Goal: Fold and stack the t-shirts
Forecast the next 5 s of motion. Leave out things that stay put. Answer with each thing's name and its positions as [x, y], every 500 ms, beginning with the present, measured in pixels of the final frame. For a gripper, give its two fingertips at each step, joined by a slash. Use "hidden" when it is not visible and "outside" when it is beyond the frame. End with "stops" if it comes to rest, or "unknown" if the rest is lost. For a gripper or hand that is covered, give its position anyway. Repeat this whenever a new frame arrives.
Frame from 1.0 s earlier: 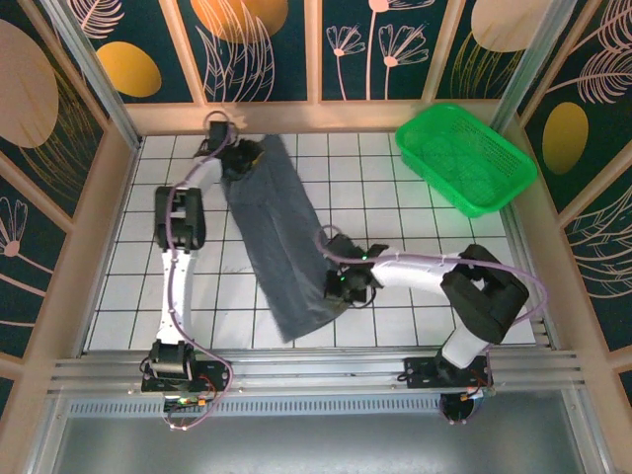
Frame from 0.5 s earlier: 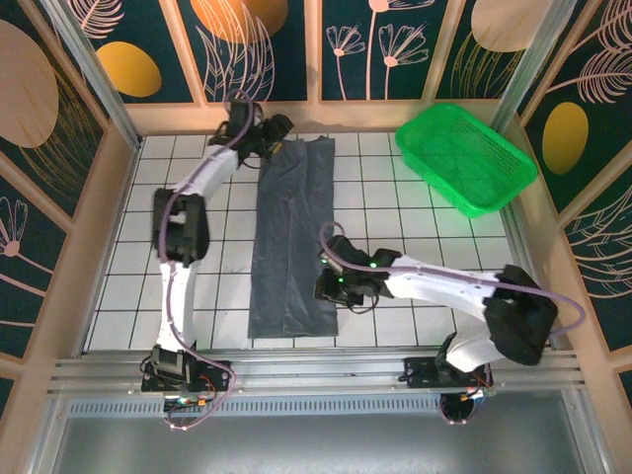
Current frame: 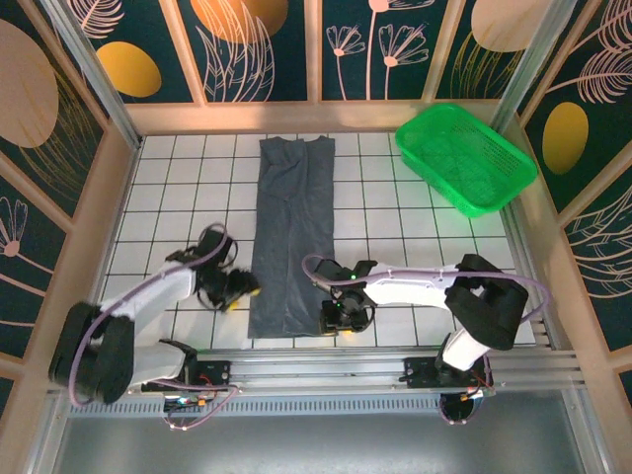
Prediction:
dark grey t-shirt: [294, 240] [294, 240] [295, 234] [295, 217] [295, 199] [295, 197] [296, 197] [297, 197] [302, 214] [306, 216] [310, 198]
robot's left gripper: [240, 301]/[256, 290] [245, 333]/[260, 322] [262, 320]/[262, 319] [264, 244]/[264, 244] [261, 191]/[261, 191] [247, 230]/[257, 217] [258, 261]/[265, 248] [268, 246]/[268, 245] [263, 276]/[264, 276] [269, 222]/[269, 222] [280, 160]/[287, 148]
robot's right gripper: [329, 332]/[343, 331] [327, 330]/[327, 330] [321, 324]/[321, 324] [319, 249]/[319, 249] [322, 190]/[326, 191] [329, 210]/[346, 217] [327, 249]/[341, 257] [326, 240]/[326, 240] [325, 284]/[325, 285] [333, 233]/[334, 233] [341, 166]/[353, 177]

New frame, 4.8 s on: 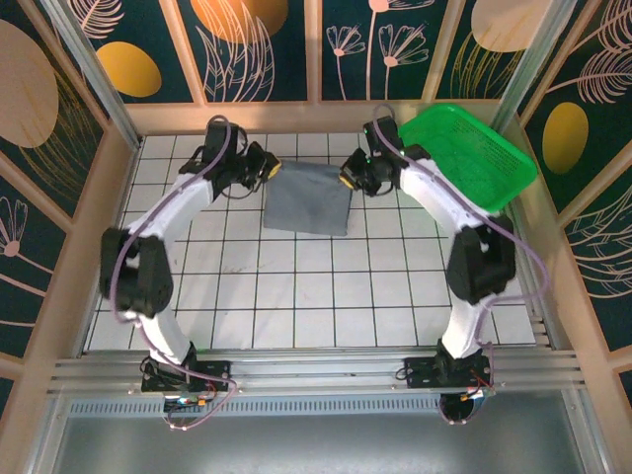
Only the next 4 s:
dark grey t-shirt: [308, 199] [312, 198] [312, 198] [297, 192] [225, 177] [182, 172] [180, 178] stops
robot's left gripper: [277, 166]/[277, 166] [268, 180]/[276, 168] [306, 245]/[316, 225] [308, 224]/[308, 224] [208, 196]/[208, 196] [185, 200]/[185, 199] [164, 196]/[175, 169] [135, 258]/[161, 234] [145, 240]/[177, 224]
robot's right gripper: [345, 180]/[345, 180] [348, 156]/[367, 173] [364, 213]/[382, 229] [360, 213]/[378, 230] [358, 214]/[376, 231] [341, 206]/[358, 220] [371, 172]/[389, 192] [429, 216]/[461, 233] [432, 214]/[466, 224]

